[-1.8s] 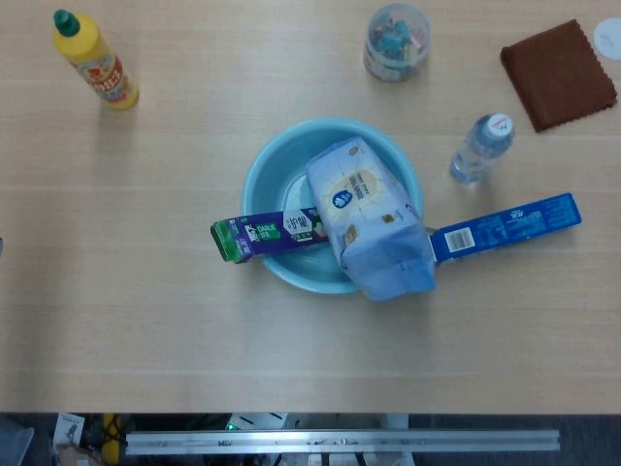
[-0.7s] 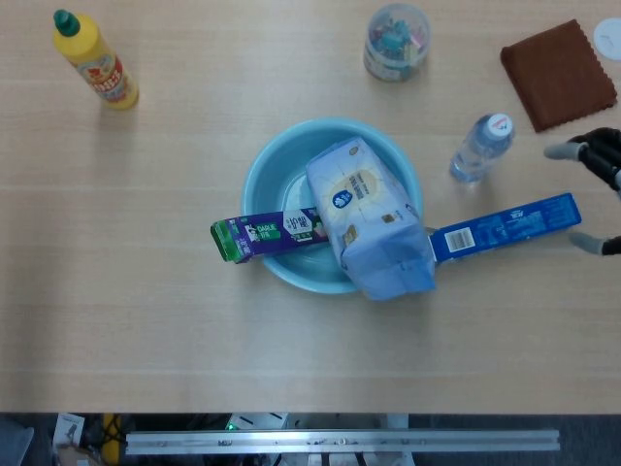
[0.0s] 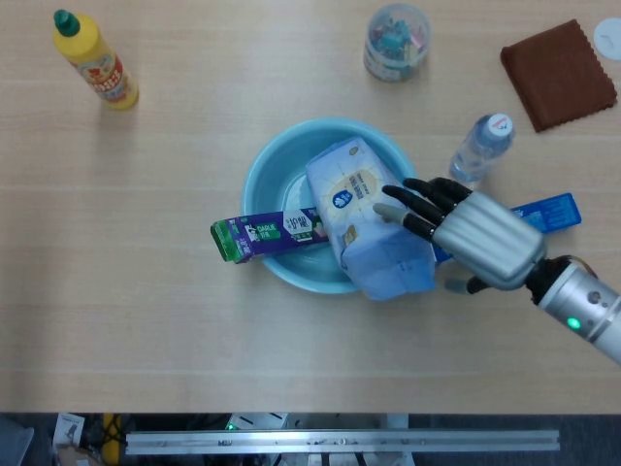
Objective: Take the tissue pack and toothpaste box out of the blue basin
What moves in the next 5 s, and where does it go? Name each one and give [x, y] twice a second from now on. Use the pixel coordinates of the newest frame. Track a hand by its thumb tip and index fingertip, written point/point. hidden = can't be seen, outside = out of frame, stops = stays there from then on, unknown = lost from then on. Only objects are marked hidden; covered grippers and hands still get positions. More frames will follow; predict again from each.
light blue tissue pack: [370, 217] [361, 206] [353, 187] [379, 136] [476, 76] [579, 70] [606, 96] [575, 144] [550, 175] stops
purple toothpaste box: [279, 232] [279, 228] [279, 226] [283, 224] [287, 221] [290, 220] stops
blue toothpaste box: [504, 229] [504, 229] [504, 229] [504, 229] [504, 229] [504, 229] [504, 229] [504, 233] [504, 241] stops
right robot hand: [446, 284]/[376, 208] [415, 264]/[357, 205] [394, 243]/[344, 193] [418, 209]/[373, 148] [501, 166]/[472, 88] [594, 153]/[582, 69] outside [605, 175]/[594, 65] [547, 190]/[520, 83] [432, 225]/[381, 134] [370, 242]/[311, 161]

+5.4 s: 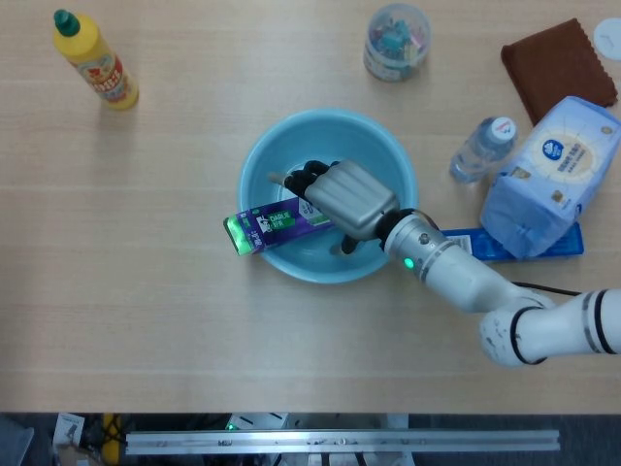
purple toothpaste box: [293, 219] [293, 219] [294, 220] [308, 204] [371, 159] [463, 111] [533, 109] [560, 141] [548, 156] [524, 158] [519, 159]
right robot hand: [332, 250]/[270, 177] [316, 252]/[263, 189] [302, 246]/[265, 198] [307, 227]/[277, 186] [363, 187]/[334, 139] [451, 142]/[427, 85] [515, 138]/[496, 82] [542, 170]/[523, 116] [533, 184]/[510, 132] [523, 175]/[492, 111] [547, 155]/[522, 80]

